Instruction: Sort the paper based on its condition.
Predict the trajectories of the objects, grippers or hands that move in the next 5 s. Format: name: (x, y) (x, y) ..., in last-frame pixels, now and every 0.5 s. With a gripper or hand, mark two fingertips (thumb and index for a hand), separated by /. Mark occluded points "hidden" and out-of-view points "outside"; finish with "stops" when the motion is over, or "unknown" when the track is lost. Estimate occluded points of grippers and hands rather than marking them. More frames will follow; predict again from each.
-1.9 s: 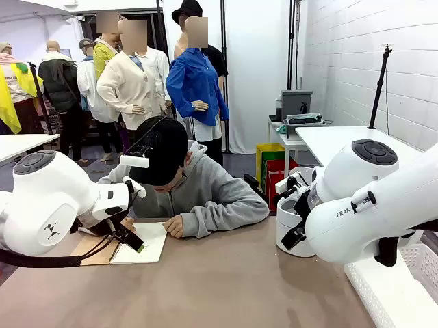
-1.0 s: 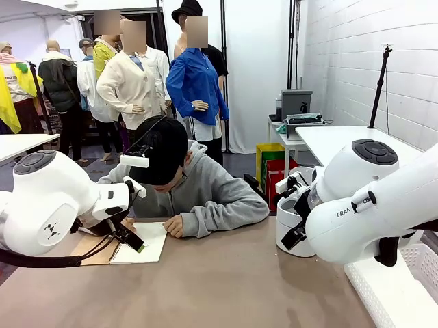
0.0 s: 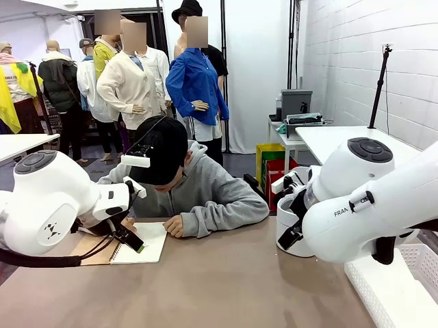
orange pencil: hidden hidden (124, 228) (127, 228) (131, 225) (136, 222) (133, 223) (124, 226) (116, 228) (125, 222) (135, 216)
hand on the left: (133, 221)/(135, 230) (132, 224)/(133, 231) (128, 228)/(128, 234) (130, 224)/(132, 231) (135, 222)/(137, 229) (140, 220)/(142, 228) (136, 220)/(138, 229) (128, 222)/(128, 232) (119, 225)/(117, 235) (130, 219)/(127, 229) (140, 214)/(142, 222)
hand on the right: (164, 224)/(166, 230) (164, 222)/(166, 228) (164, 213)/(165, 218) (163, 178)/(158, 178) (159, 177)/(154, 180) (156, 177)/(151, 181) stops
robot's left gripper: (144, 252)/(123, 237) (146, 253)/(124, 240) (155, 234)/(135, 223) (118, 213)/(106, 199) (101, 200)/(90, 185) (102, 204)/(91, 188) (101, 192)/(92, 178) (94, 167)/(87, 157) (82, 156)/(75, 144) (76, 155)/(68, 140) (76, 156)/(69, 140)
robot's right gripper: (308, 232)/(285, 248) (282, 233)/(259, 250) (260, 218)/(237, 233) (251, 193)/(229, 208) (252, 181)/(230, 194) (251, 182)/(229, 196) (243, 169)/(221, 184) (233, 149)/(211, 162) (232, 140)/(209, 153) stops

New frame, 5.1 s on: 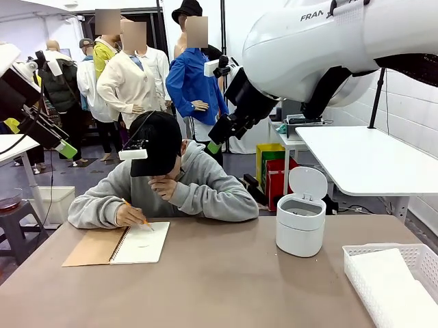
white notebook paper sheet: (141, 243) (141, 243) (141, 243) (141, 243) (140, 243) (140, 243) (140, 242) (141, 239) (142, 235) (144, 230) (144, 233)
orange pencil: (138, 215) (129, 219) (132, 219) (118, 218) (106, 237) (105, 241) stops
hand on the left: (142, 213)/(145, 221) (133, 217)/(133, 225) (136, 217)/(138, 225) (123, 215)/(122, 225) (115, 240)/(105, 255) (115, 244)/(103, 261) stops
hand on the right: (155, 177)/(149, 182) (154, 176)/(149, 182) (154, 176)/(149, 182) (147, 206)/(144, 215) (143, 240)/(144, 257) (143, 249)/(142, 260) (145, 248)/(143, 257) (147, 247)/(149, 251) (154, 239)/(150, 245) (164, 229)/(153, 238) (155, 230)/(159, 236)
robot's left gripper: (76, 156)/(69, 141) (71, 155)/(62, 140) (67, 154)/(58, 140) stops
robot's right gripper: (235, 139)/(211, 150) (242, 135)/(216, 145) (246, 132)/(220, 141) (245, 131)/(219, 140) (245, 131)/(219, 140) (245, 131)/(219, 140) (245, 131)/(219, 140) (245, 124)/(217, 131) stops

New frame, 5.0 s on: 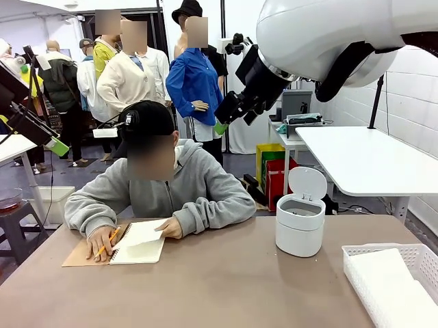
white notebook paper sheet: (144, 233) (158, 229) (160, 232) (152, 220) (152, 216) (152, 212) (152, 204) (152, 193) (150, 195) (152, 199) (155, 198)
orange pencil: (107, 243) (107, 243) (107, 243) (110, 228) (129, 220) (142, 216) (143, 214) (144, 201) (140, 193) stops
hand on the left: (115, 243)/(104, 260) (115, 243)/(104, 260) (116, 243)/(105, 260) (121, 226)/(118, 237) (139, 216)/(142, 223) (147, 209)/(151, 217) (146, 204)/(152, 213) (144, 191)/(152, 194) (140, 181)/(147, 191) (145, 186)/(153, 192) (144, 185)/(146, 191)
hand on the right: (155, 230)/(159, 236) (168, 232)/(167, 236) (168, 232)/(171, 237) (170, 222)/(158, 226) (159, 216)/(152, 223) (152, 201)/(146, 208) (150, 186)/(144, 194) (151, 176)/(142, 177) (149, 184)/(139, 184) (154, 179)/(152, 190) (154, 187)/(146, 194)

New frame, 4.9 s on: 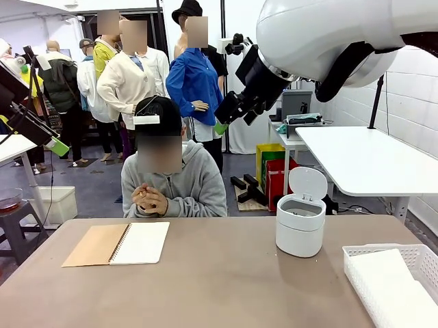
white notebook paper sheet: (149, 198) (183, 198) (214, 215) (243, 245) (248, 251) stops
orange pencil: (139, 195) (132, 193) (128, 195) (126, 201) (126, 204) (125, 209) (125, 218) (133, 224) stops
hand on the left: (144, 185)/(148, 191) (141, 187)/(137, 191) (139, 190)/(129, 194) (137, 196)/(125, 199) (134, 196)/(124, 200) (131, 202)/(126, 209) (131, 219)/(131, 230) (140, 225)/(142, 233) stops
hand on the right: (148, 187)/(139, 195) (180, 185)/(176, 192) (204, 196)/(207, 203) (222, 216)/(233, 223) (196, 219)/(199, 228) (170, 221)/(166, 231) (162, 227)/(155, 236) stops
robot's right gripper: (245, 124)/(218, 131) (245, 124)/(218, 131) (245, 124)/(218, 131) (245, 124)/(218, 131) (245, 124)/(218, 131) (245, 124)/(218, 131) (245, 137)/(218, 144) (244, 193)/(217, 197) (261, 220)/(232, 225) (266, 218)/(239, 226) (265, 228)/(238, 236)

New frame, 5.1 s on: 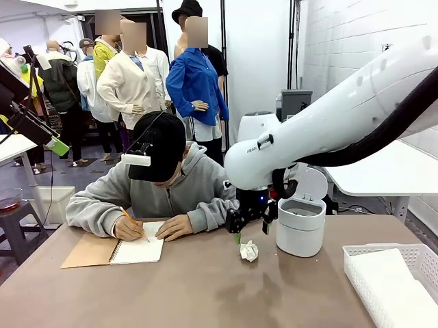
white notebook paper sheet: (248, 251) (248, 251) (248, 251) (249, 250) (249, 245) (253, 236) (271, 211) (288, 191) (298, 192) (302, 194) (302, 194)
robot's right gripper: (264, 233)/(237, 241) (262, 248)/(235, 257) (259, 253)/(233, 261) (259, 251)/(233, 259) (253, 255)/(239, 259) (252, 243)/(249, 244) (266, 205)/(264, 206) (284, 195)/(282, 196) (295, 194)/(294, 195) (298, 194)/(297, 196) (302, 190)/(291, 199)

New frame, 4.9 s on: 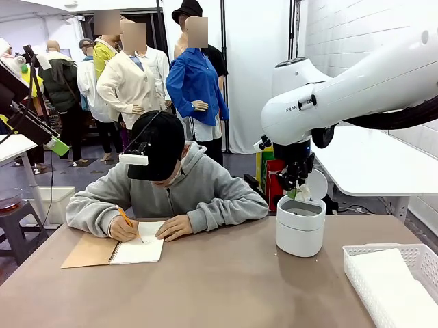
white notebook paper sheet: (302, 194) (301, 195) (273, 237) (267, 251) (267, 252) (267, 252) (267, 252) (267, 252) (267, 254) (264, 249) (260, 239)
robot's right gripper: (301, 191)/(293, 198) (307, 182)/(290, 198) (299, 170)/(280, 185) (302, 168)/(282, 183) (282, 188)/(263, 202) (269, 219)/(253, 236) (271, 234)/(258, 251) (270, 245)/(256, 261) (270, 247)/(258, 263) (267, 253)/(262, 260) (253, 224)/(251, 225)

